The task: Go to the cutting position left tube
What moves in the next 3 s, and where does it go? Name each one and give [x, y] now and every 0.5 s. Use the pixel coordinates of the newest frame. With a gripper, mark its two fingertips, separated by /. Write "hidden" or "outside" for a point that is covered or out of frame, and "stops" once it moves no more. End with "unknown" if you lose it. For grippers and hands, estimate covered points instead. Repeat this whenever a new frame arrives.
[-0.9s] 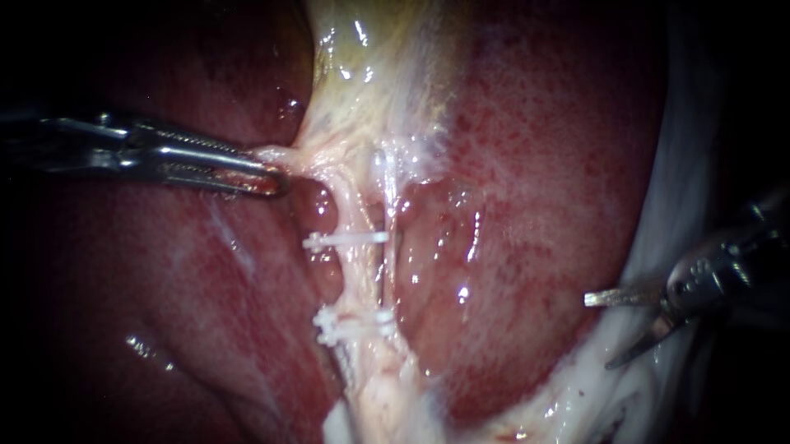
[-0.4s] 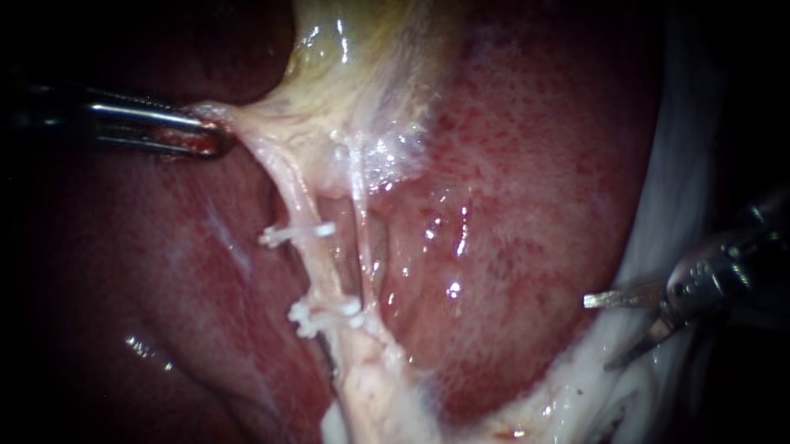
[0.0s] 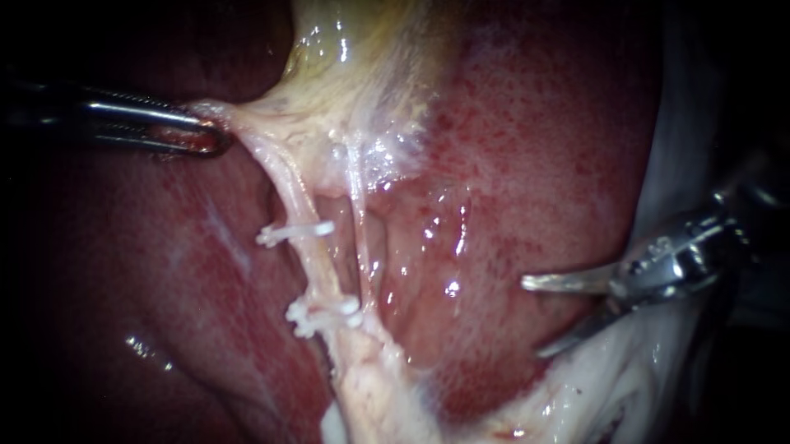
pale duct with white clips: [315, 252] [316, 253] [317, 253] [319, 254] [314, 255] [298, 260] [294, 261]
right gripper: [522, 282]/[539, 355] [389, 243]/[393, 308] [352, 234]/[353, 294] [330, 250]/[335, 306] [276, 261]/[282, 314] [228, 261]/[235, 314] [219, 264]/[225, 321]

